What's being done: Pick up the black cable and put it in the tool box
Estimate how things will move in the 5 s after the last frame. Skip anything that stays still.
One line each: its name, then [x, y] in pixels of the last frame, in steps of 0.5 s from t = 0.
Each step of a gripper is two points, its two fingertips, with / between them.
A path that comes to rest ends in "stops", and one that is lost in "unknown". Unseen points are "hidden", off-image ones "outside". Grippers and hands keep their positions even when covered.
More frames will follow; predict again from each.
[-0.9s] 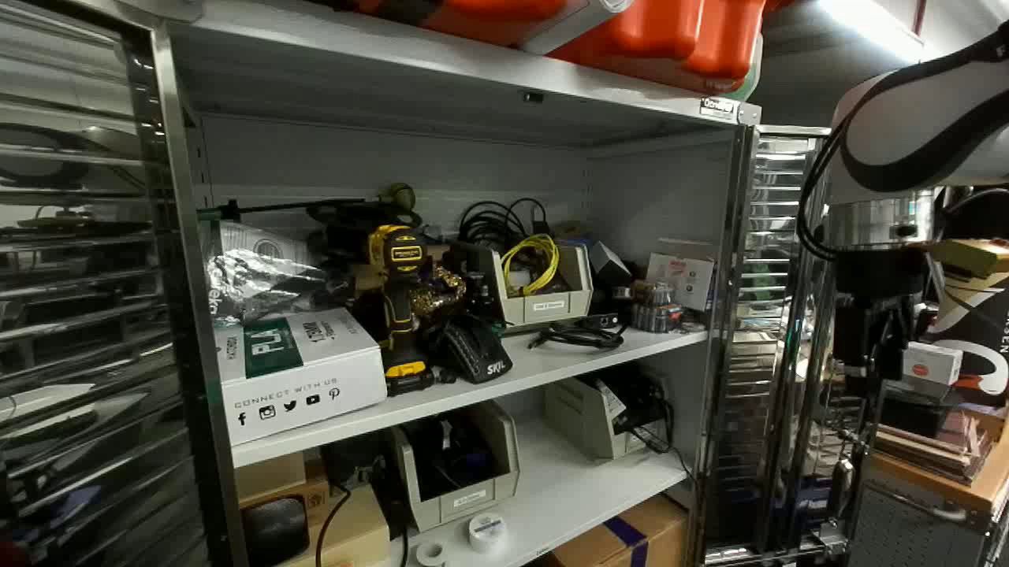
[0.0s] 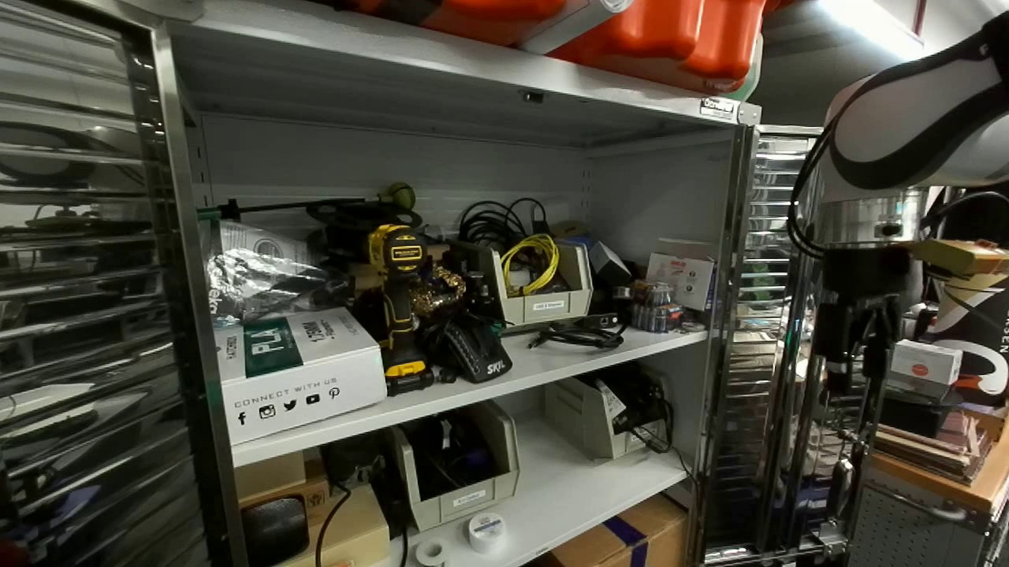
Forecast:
black cable: [577, 335] [577, 335] [577, 335] [577, 335] [577, 335] [577, 335] [577, 335] [585, 337] [597, 338] [608, 340] [593, 291]
gripper: [872, 379]/[841, 393] [754, 364]/[708, 371] [705, 335]/[653, 332] [672, 334]/[620, 326] [645, 332]/[595, 322] [653, 350]/[601, 345] [638, 345]/[591, 340] [628, 353]/[609, 352] [624, 353]/[617, 353] [652, 341]/[645, 340] [634, 299]/[628, 297]

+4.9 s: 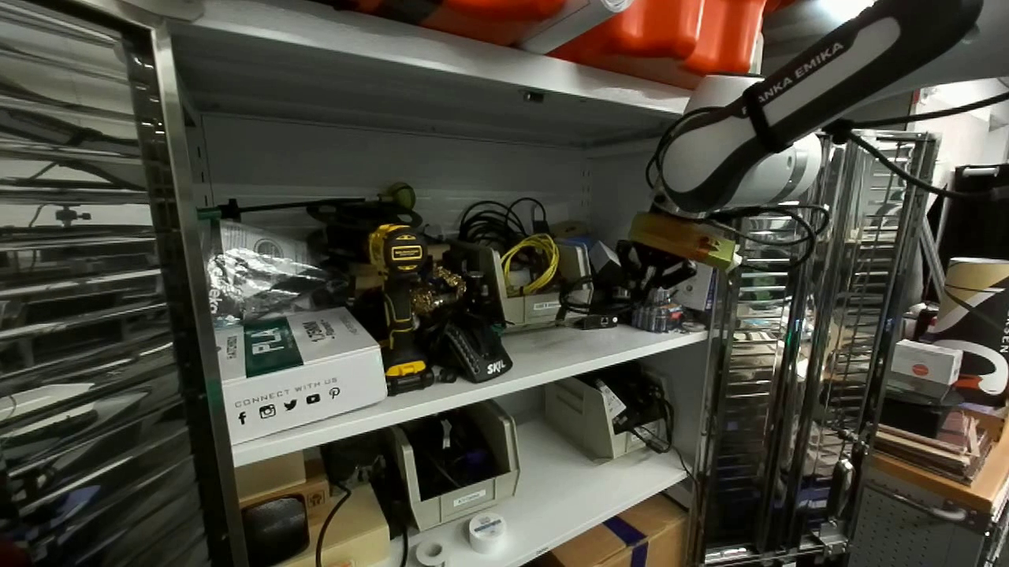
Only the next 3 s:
black cable: [598, 294] [562, 267] [538, 252] [533, 257] stops
gripper: [640, 301]/[634, 299] [593, 277]/[588, 274] [576, 253]/[571, 249] [557, 262]/[553, 258] [557, 270]/[545, 260] [574, 268]/[541, 246] [625, 290]/[578, 270]

